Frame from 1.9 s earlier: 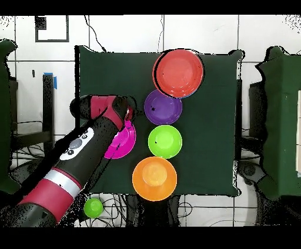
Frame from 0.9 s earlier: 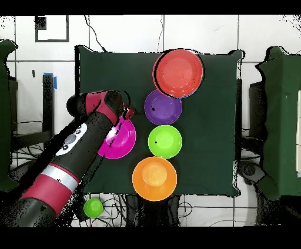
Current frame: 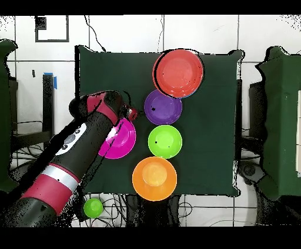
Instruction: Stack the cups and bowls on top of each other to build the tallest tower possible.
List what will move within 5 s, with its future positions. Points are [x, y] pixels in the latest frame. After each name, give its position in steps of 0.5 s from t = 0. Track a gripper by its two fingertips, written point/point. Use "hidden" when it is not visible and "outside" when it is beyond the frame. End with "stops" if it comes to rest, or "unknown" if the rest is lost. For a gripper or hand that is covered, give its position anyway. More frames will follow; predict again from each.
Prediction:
gripper: [139, 109]/[144, 113] [140, 109]/[145, 113] [139, 108]/[145, 112] [137, 105]/[143, 109] [138, 101]/[144, 106] [139, 102]/[145, 106] [139, 102]/[145, 106] [140, 103]/[146, 107] [140, 103]/[146, 108] [141, 105]/[147, 109] [142, 108]/[148, 111]

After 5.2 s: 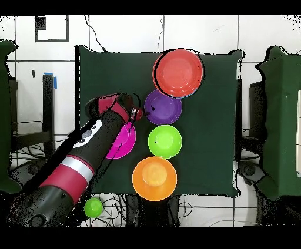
purple bowl: [163, 107] [163, 110] [163, 111] [164, 111] [165, 112] [164, 112] [164, 112] [164, 113] [163, 115] stops
orange bowl: [154, 179] [154, 182] [154, 182] [154, 182] stops
gripper: [143, 108]/[149, 112] [148, 110]/[148, 110] stops

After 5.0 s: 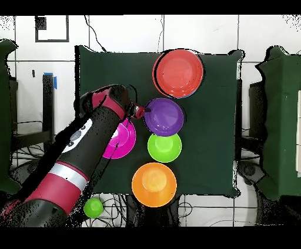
purple bowl: [164, 117] [162, 120] [160, 124] [158, 125] [159, 128] [172, 125] [190, 117] [187, 108] [177, 93] [177, 80] [190, 67]
gripper: [149, 109]/[149, 109] [148, 111]/[148, 111] [145, 113]/[145, 113] [143, 113]/[143, 113] [141, 115]/[141, 115] [152, 111]/[152, 111] [169, 104]/[169, 104] [164, 97]/[164, 97] [151, 83]/[151, 83] [151, 72]/[151, 72] [164, 62]/[164, 62]

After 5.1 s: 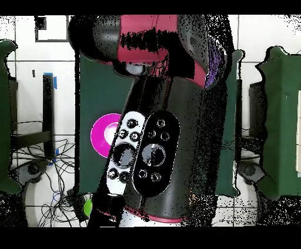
purple bowl: [193, 64] [198, 58] [197, 54] [194, 53] [190, 51] [184, 45] [180, 40] [178, 38] stops
gripper: [167, 60]/[167, 60] [172, 54]/[172, 54] [170, 51]/[170, 51] [168, 52]/[168, 52] [165, 52]/[165, 52] [157, 47]/[157, 47] [152, 40]/[152, 40] [151, 39]/[151, 39] [150, 41]/[150, 41] [150, 41]/[150, 41] [147, 40]/[147, 40]

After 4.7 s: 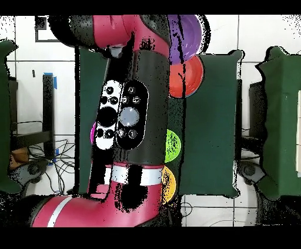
purple bowl: [176, 39] [176, 37] [184, 36] [189, 41] [192, 45] [192, 52] [192, 59] [191, 62] [189, 62] [188, 63] [186, 64]
gripper: [148, 40]/[148, 40] [148, 40]/[148, 40] [155, 40]/[155, 40] [159, 44]/[159, 44] [163, 49]/[163, 49] [166, 58]/[166, 58] [167, 65]/[167, 65] [167, 67]/[167, 67] [165, 68]/[165, 68] [164, 69]/[164, 69] [163, 69]/[163, 69]

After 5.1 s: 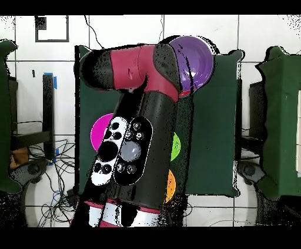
purple bowl: [185, 64] [181, 67] [181, 67] [189, 68] [191, 69] [191, 68] [191, 67] [191, 68] stops
gripper: [162, 70]/[162, 70] [158, 74]/[158, 74] [158, 74]/[158, 74] [166, 76]/[166, 76] [168, 76]/[168, 76] stops

